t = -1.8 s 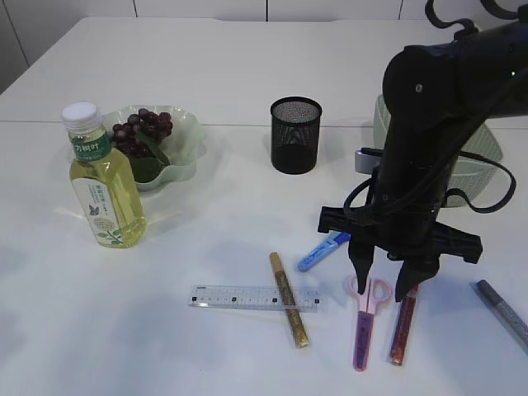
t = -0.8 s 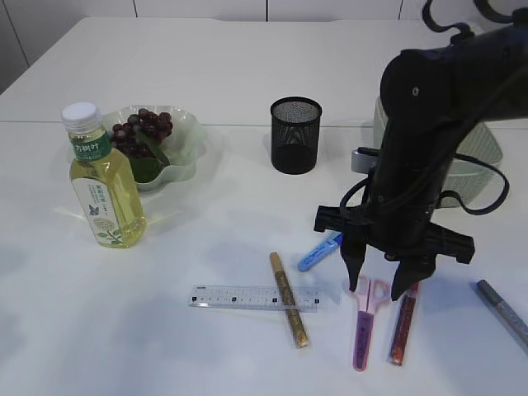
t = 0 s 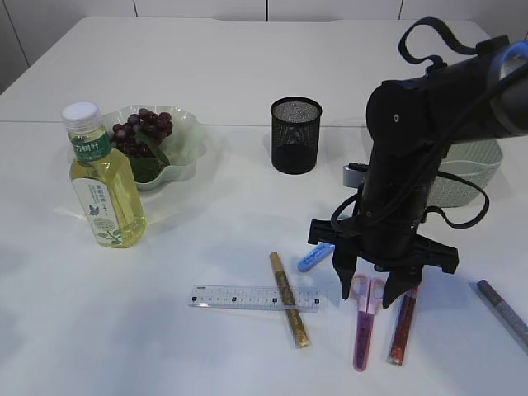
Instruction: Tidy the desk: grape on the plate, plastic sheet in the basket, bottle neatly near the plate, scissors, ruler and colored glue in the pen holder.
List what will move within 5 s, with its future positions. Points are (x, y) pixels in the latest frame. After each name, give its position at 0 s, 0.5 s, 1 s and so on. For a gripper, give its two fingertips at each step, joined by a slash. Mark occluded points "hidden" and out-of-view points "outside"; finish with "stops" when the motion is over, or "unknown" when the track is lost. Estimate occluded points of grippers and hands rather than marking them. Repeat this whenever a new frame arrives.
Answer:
robot's right gripper: (347, 294)/(384, 302) (349, 302)/(386, 309) (350, 313)/(387, 320) (348, 312)/(384, 318) (349, 310)/(385, 316) (349, 310)/(385, 316) (351, 308)/(387, 313) (352, 310)/(388, 315) (351, 314)/(387, 319) (349, 313)/(385, 319) (350, 311)/(383, 315)

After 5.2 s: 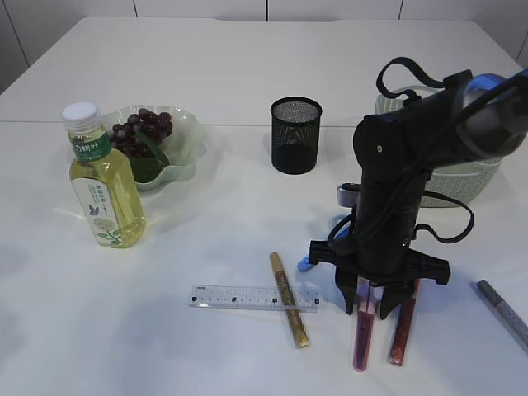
pink scissors: (366, 319) (366, 319) (364, 320) (364, 320) (364, 321) (363, 317) (359, 296) (350, 251) (335, 191) (319, 125) (310, 64)
robot's right gripper: (350, 309)/(381, 314) (351, 310)/(382, 314) (352, 314)/(374, 317) (353, 316)/(373, 317) (356, 316)/(372, 316) (357, 318)/(373, 315) (345, 294)/(360, 291) (340, 251)/(354, 249) (331, 172)/(345, 169) (311, 125)/(325, 122) (295, 53)/(309, 51)

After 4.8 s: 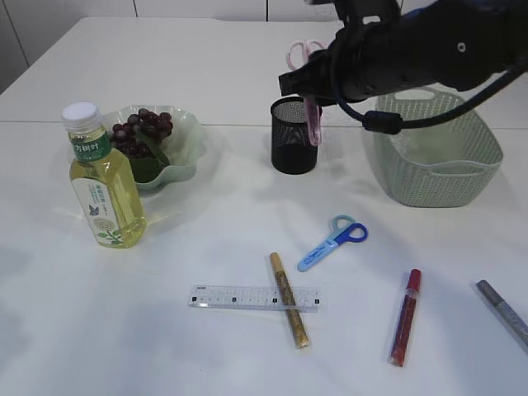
pink scissors: (309, 89) (310, 27) (291, 43) (294, 65) (296, 80) (299, 96) (300, 131) stops
robot's right gripper: (301, 89)/(315, 86) (304, 12)/(318, 10) (286, 43)/(298, 41) (288, 57)/(299, 54) (289, 72)/(300, 69) (288, 76)/(304, 72) (289, 77)/(309, 74) (312, 42)/(334, 45) (314, 103)/(338, 108) (319, 116)/(344, 121) (307, 177)/(333, 182)

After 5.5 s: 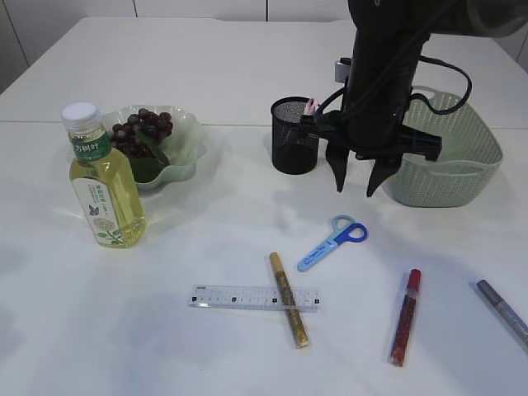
robot's right gripper: (340, 186)/(367, 190) (343, 182)/(370, 190) (320, 207)/(351, 222) (307, 231)/(336, 247) (303, 223)/(330, 240) (310, 226)/(335, 244) (311, 234)/(337, 251) (312, 237)/(338, 254) (316, 236)/(342, 253) (315, 243)/(340, 260) (315, 243)/(340, 260)

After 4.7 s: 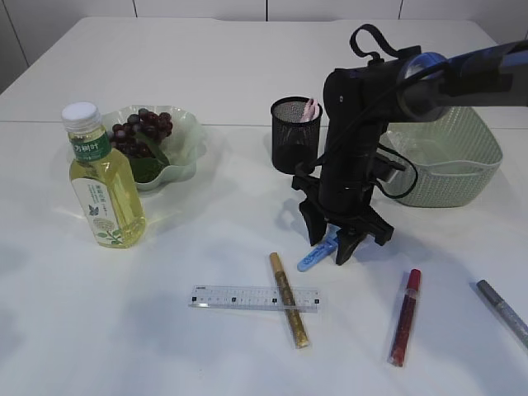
blue scissors: (335, 242) (335, 242) (335, 243) (336, 244) (338, 248) (345, 250) (340, 251) (335, 226) (330, 202) (331, 173) (338, 140)
robot's right gripper: (315, 243)/(341, 260) (315, 242)/(340, 260) (319, 245)/(334, 255) (320, 245)/(335, 254) (328, 253)/(341, 258) (338, 256)/(351, 258) (333, 256)/(346, 256) (318, 243)/(329, 241) (326, 218)/(337, 215) (327, 180)/(339, 177) (347, 164)/(359, 160)

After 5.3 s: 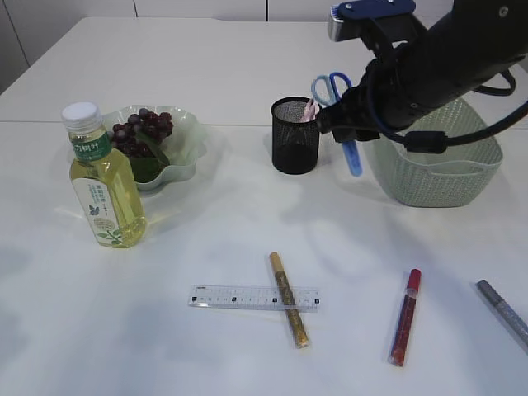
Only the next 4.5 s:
blue scissors: (342, 121) (314, 53) (290, 63) (294, 68) (297, 72) (298, 85) (298, 109) (298, 131) stops
robot's right gripper: (337, 135)/(349, 131) (307, 67)/(319, 64) (286, 72)/(296, 70) (291, 75)/(301, 73) (291, 79)/(301, 77) (288, 84)/(304, 82) (284, 82)/(302, 79) (294, 71)/(317, 71) (309, 57)/(342, 58) (355, 75)/(392, 74)

